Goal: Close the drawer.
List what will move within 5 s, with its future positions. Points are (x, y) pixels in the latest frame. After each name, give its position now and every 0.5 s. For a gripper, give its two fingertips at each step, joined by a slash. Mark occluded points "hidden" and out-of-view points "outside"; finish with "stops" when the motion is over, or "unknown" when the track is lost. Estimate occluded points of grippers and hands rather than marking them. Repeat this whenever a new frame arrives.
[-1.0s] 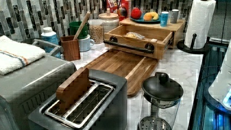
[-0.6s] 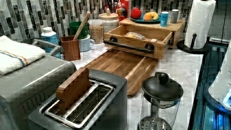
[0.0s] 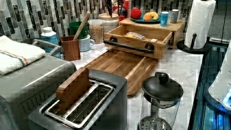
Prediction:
wooden drawer with black handle: (138, 41) (138, 41) (138, 41) (138, 41) (138, 41) (138, 41) (139, 40) (141, 38) (146, 35) (148, 33) (150, 32)
black robot gripper: (111, 17)/(119, 16) (106, 25)/(120, 21) (107, 32)/(111, 30) (107, 47)/(108, 45) (113, 56)/(114, 55) (118, 55)/(120, 54) (123, 54)/(124, 52) (124, 48)/(125, 47) (127, 44)/(129, 43) (131, 41)/(132, 40) (135, 38)/(136, 37)

